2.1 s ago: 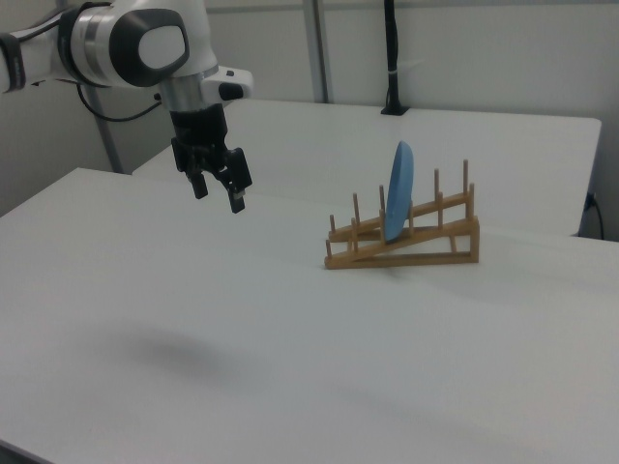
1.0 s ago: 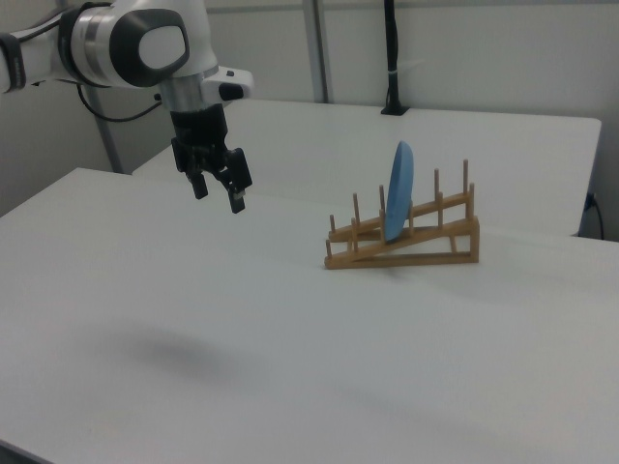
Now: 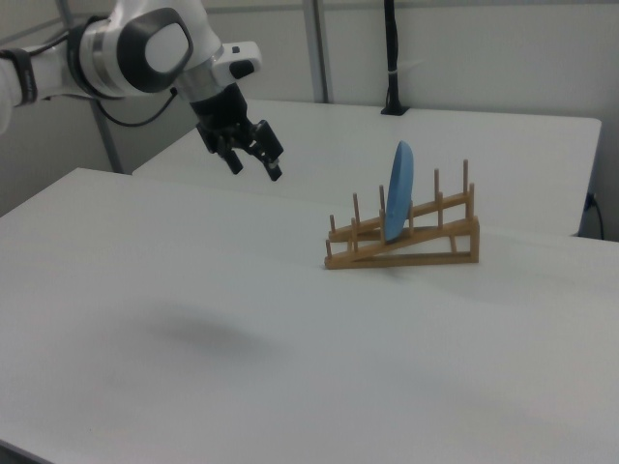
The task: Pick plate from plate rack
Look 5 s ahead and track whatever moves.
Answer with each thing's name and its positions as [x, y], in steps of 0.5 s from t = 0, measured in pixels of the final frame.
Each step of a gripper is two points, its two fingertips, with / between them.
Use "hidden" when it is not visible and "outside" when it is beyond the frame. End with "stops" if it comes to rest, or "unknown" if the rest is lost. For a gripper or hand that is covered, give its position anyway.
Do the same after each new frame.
gripper: [278, 177]/[243, 171] [343, 156]/[308, 152] [384, 154]/[349, 156] [416, 145]/[380, 148] [427, 164]/[396, 168] [418, 164]/[406, 166] [415, 163]/[409, 165] [418, 152]/[412, 155] [421, 137]/[417, 140] [422, 126]/[417, 129] [411, 131]/[392, 142]

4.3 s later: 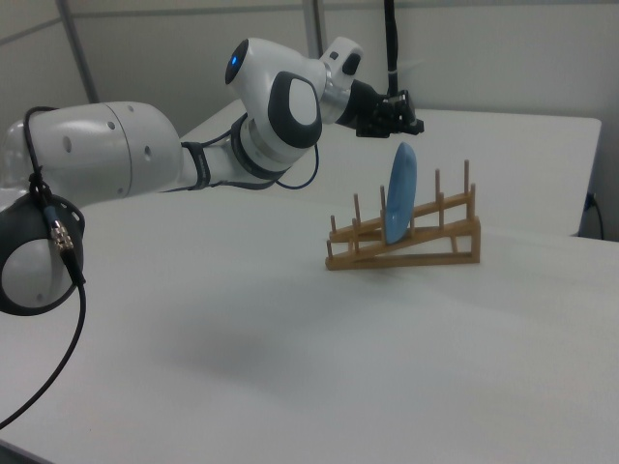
blue plate: [400, 193] [400, 193] [400, 193] [400, 193] [400, 192] [401, 185] [402, 172] [402, 161] [392, 157] [375, 157] [342, 179]
gripper: [423, 127]/[418, 130] [417, 125]/[404, 133] [409, 143]/[393, 152] [409, 152]/[396, 159] [410, 156]/[402, 162] [412, 159]/[410, 161] [415, 154]/[414, 155] [418, 124]/[417, 125] [419, 116]/[417, 118] [407, 135]/[405, 136] [363, 174]/[361, 174]

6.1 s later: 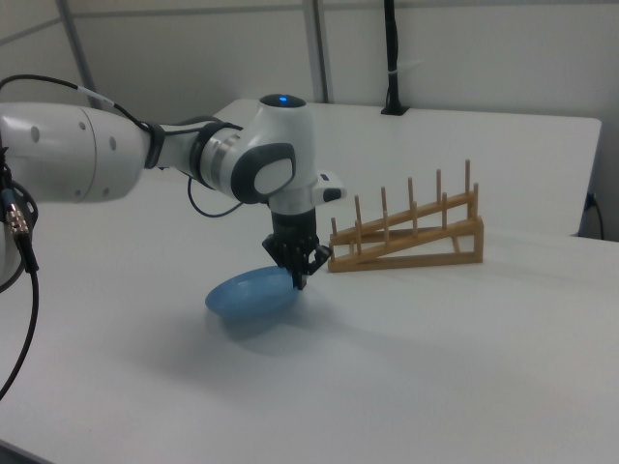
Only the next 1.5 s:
blue plate: [253, 293] [249, 300] [245, 307] [241, 315]
gripper: [303, 287]/[301, 287] [294, 318]/[292, 318] [298, 317]/[273, 311] [276, 238]/[234, 226]

